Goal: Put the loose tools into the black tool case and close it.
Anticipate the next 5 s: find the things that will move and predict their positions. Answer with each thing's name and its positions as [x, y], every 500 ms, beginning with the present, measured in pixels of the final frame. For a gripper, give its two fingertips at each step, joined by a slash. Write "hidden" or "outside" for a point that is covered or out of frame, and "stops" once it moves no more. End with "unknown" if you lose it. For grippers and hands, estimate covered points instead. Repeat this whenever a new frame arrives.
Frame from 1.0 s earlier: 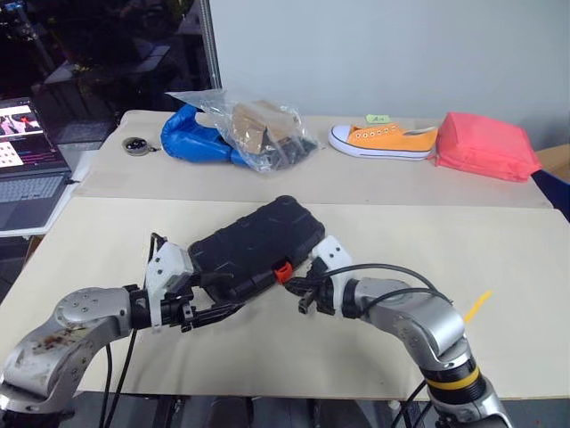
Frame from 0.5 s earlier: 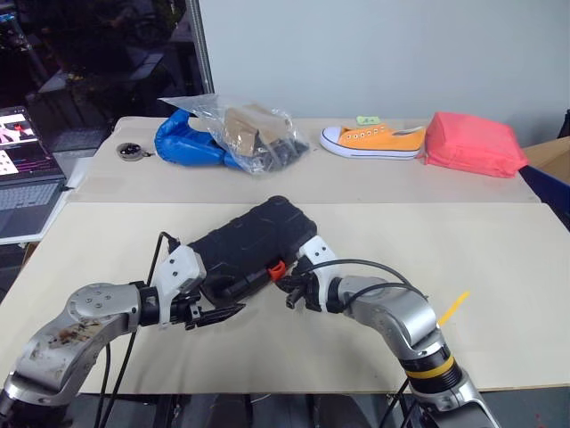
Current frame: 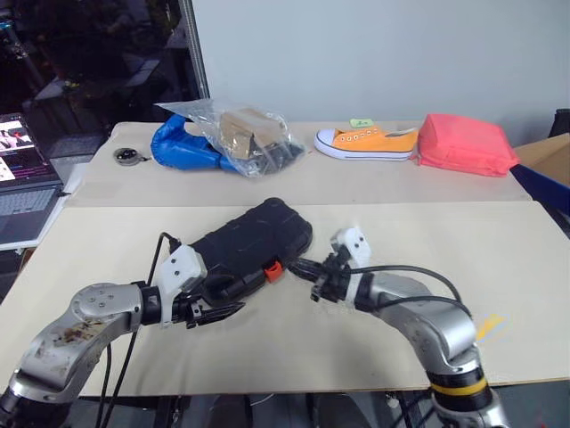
right gripper: [286, 266]/[289, 261] [269, 263]/[272, 260] [263, 266]/[265, 263] [267, 266]/[270, 263] [280, 269]/[282, 266] [284, 284]/[287, 281] [277, 284]/[280, 280] [268, 254]/[271, 251] [275, 279]/[289, 266] [268, 288]/[287, 269] [269, 282]/[285, 269]

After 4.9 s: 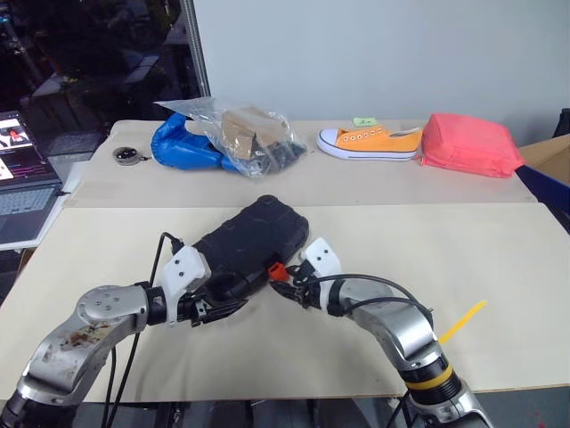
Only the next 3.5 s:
left gripper: [236, 273]/[248, 300] [236, 273]/[248, 300] [236, 273]/[248, 300] [236, 273]/[248, 300] [236, 273]/[248, 300] [235, 272]/[247, 299] [234, 271]/[246, 298] [201, 292]/[223, 324]
right gripper: [269, 283]/[285, 269] [270, 281]/[285, 269] [265, 277]/[281, 263] [281, 275]/[286, 269] [278, 277]/[281, 274] [276, 277]/[279, 273] [268, 270]/[271, 267] [321, 297]/[334, 271]

